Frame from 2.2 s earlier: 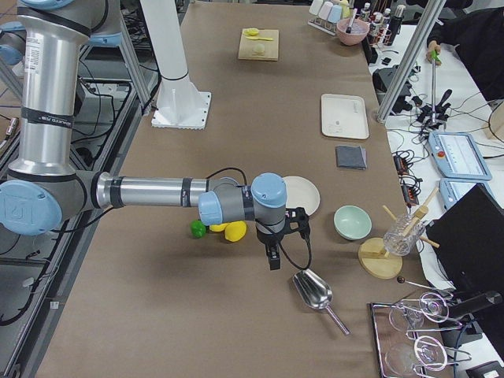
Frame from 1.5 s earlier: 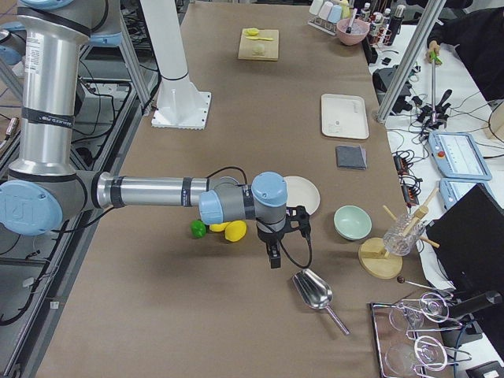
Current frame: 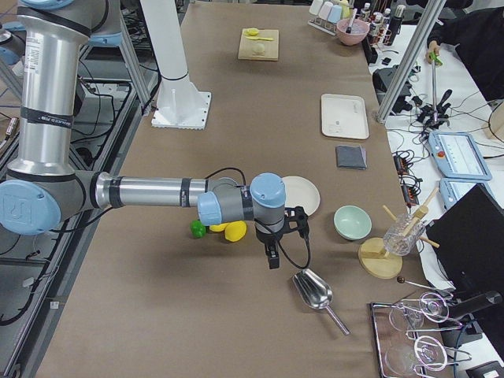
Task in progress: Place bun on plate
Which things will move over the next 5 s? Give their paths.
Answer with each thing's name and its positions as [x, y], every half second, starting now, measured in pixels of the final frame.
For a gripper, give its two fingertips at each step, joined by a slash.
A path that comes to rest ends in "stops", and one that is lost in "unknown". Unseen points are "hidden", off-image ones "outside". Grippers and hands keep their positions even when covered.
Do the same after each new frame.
round cream plate: [298, 196] [298, 196] [298, 196] [298, 196] [298, 196] [298, 196] [298, 196] [298, 196] [298, 196] [294, 174] [289, 146]
robot's right gripper: [268, 238]/[273, 264] [267, 239]/[272, 264] [265, 236]/[270, 262] [264, 226]/[268, 252] [274, 211]/[281, 235] [290, 195]/[296, 216] [295, 201]/[298, 216] [295, 206]/[297, 218] [295, 212]/[297, 223] [294, 216]/[294, 217] [300, 189]/[300, 190]

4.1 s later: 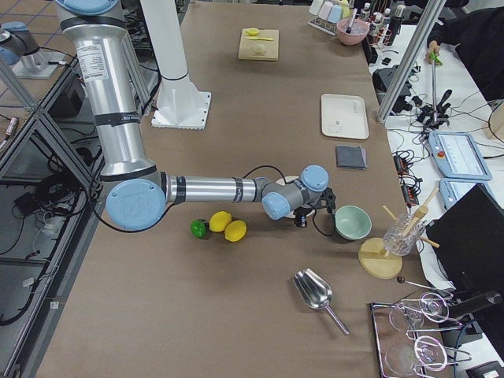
round cream plate: [298, 196] [293, 168] [288, 140] [284, 112] [277, 109] [271, 107] stops
robot's left gripper: outside/[279, 4] outside/[279, 4] outside/[280, 4] [277, 4]/[278, 10] [268, 19]/[268, 25] [260, 31]/[261, 38] [258, 38]/[259, 45] [258, 43]/[258, 50] [257, 46]/[257, 50] [257, 48]/[257, 49] [263, 51]/[263, 53]
robot's right gripper: [295, 213]/[296, 223] [294, 215]/[294, 216] [299, 177]/[299, 178] [284, 130]/[284, 130] [272, 117]/[272, 118] [268, 119]/[268, 120] [268, 118]/[268, 119] [275, 113]/[273, 125] [278, 110]/[276, 126] [281, 111]/[279, 128] [284, 111]/[280, 127]

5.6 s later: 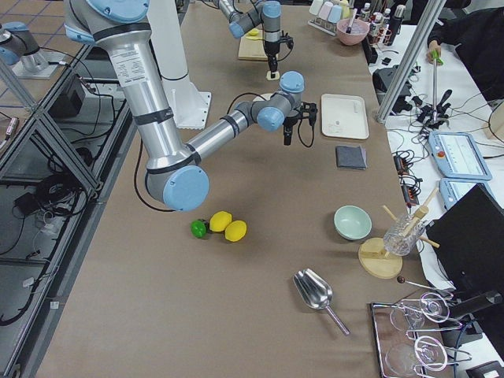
small pale bun: [272, 76] [272, 86] [271, 97] [271, 105] stops
robot's left gripper: [271, 77]/[272, 80] [271, 99]/[272, 102] [270, 105]/[271, 109] [269, 103]/[271, 110] [275, 81]/[277, 88] [295, 37]/[293, 47] [299, 3]/[295, 11] outside/[288, 4] outside/[287, 1] outside outside
robot's right gripper: [287, 127]/[287, 144] [285, 140]/[286, 158] [284, 143]/[284, 161] [283, 143]/[284, 162] [284, 141]/[285, 159] [288, 162]/[292, 182] [292, 183]/[299, 204] [282, 214]/[291, 238] [281, 216]/[290, 241] stops

